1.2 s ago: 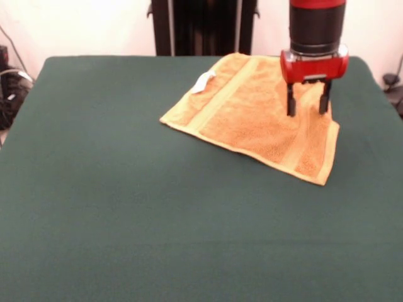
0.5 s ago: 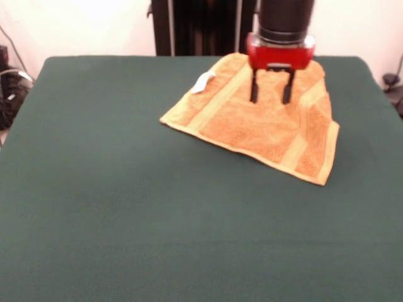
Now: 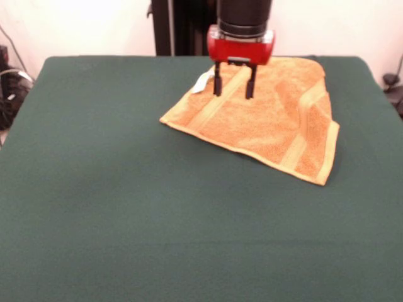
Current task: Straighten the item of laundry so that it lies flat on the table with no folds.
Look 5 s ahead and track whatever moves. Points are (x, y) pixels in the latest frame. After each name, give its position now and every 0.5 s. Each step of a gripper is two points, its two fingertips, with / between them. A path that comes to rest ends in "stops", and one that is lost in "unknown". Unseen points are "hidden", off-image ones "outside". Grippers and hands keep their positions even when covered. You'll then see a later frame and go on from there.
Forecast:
orange towel: (267, 111) (267, 111) (267, 111) (267, 111) (267, 111) (269, 112) (267, 112) (245, 113) (217, 114) (210, 114) (201, 114)
gripper: (245, 98)/(222, 96) (234, 99)/(213, 97) (236, 105)/(216, 104) (235, 105)/(216, 105) (231, 106)/(227, 106) (229, 105)/(229, 105) (229, 105)/(229, 105) (206, 102)/(206, 102) (171, 100)/(171, 100) (170, 100)/(170, 100) (165, 99)/(165, 99)

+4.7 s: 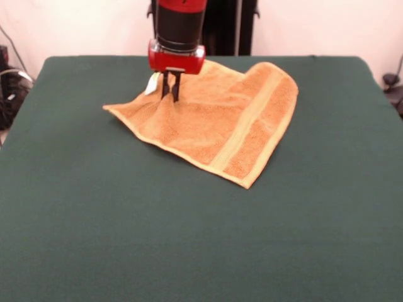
orange towel: (210, 114) (194, 114) (179, 113) stops
gripper: (170, 100)/(170, 100) (153, 97)/(153, 97) (145, 95)/(134, 95) (150, 95)/(130, 95) (159, 94)/(139, 94) (172, 98)/(153, 99) (172, 98)/(153, 99) (173, 97)/(154, 98) (168, 98)/(168, 98) (168, 98)/(168, 98) (172, 97)/(154, 97)

